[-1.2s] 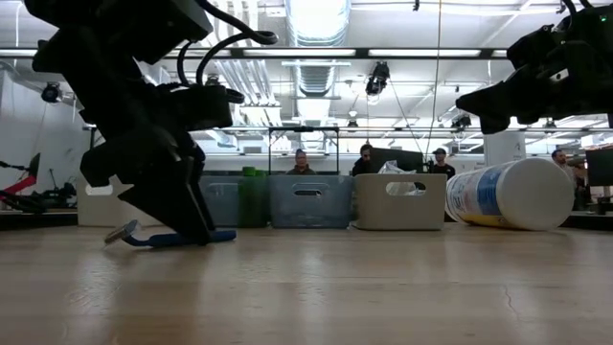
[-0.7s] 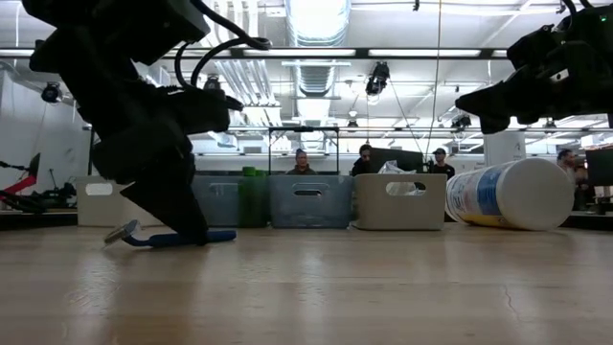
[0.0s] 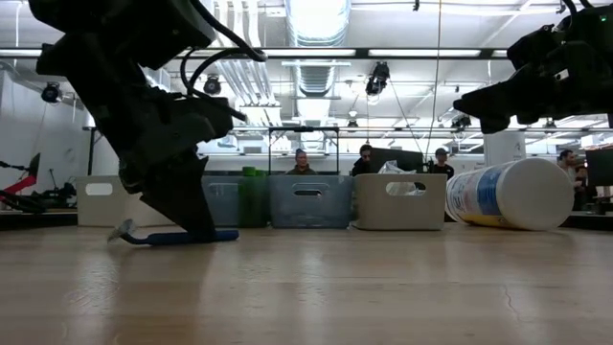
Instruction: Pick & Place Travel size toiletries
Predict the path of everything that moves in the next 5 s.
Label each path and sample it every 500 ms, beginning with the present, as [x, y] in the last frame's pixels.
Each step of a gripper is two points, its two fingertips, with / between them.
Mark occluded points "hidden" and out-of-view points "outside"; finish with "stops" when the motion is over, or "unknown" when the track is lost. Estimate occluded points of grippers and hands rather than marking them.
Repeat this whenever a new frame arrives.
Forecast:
blue razor: [173, 236] [211, 223] [283, 143] [336, 89] [343, 89] [332, 119] [325, 151] [324, 172] [318, 181] [314, 187] hidden
robot's left gripper: [210, 240]/[213, 241] [241, 221]/[243, 221] [319, 135]/[321, 133] [362, 70]/[365, 67] [357, 69]/[360, 67] [340, 105]/[343, 104] [331, 144]/[334, 143] [331, 161]/[334, 160] [324, 168]/[327, 167] [320, 169]/[328, 166] [323, 142]/[334, 137]

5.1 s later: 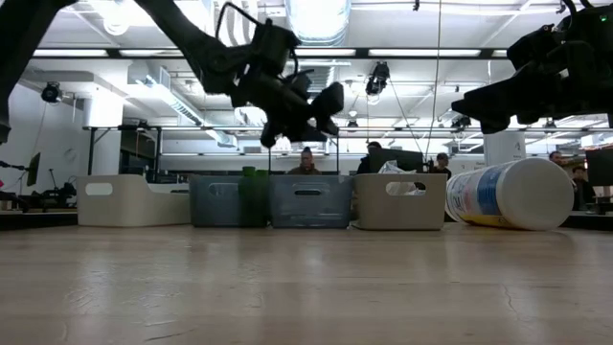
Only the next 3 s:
robot's left gripper: [322, 132]/[333, 127] [321, 117]/[331, 112] [320, 83]/[327, 78] [222, 83]/[220, 76] [181, 84]/[174, 78] [162, 83]/[155, 77] [154, 88]/[146, 85]

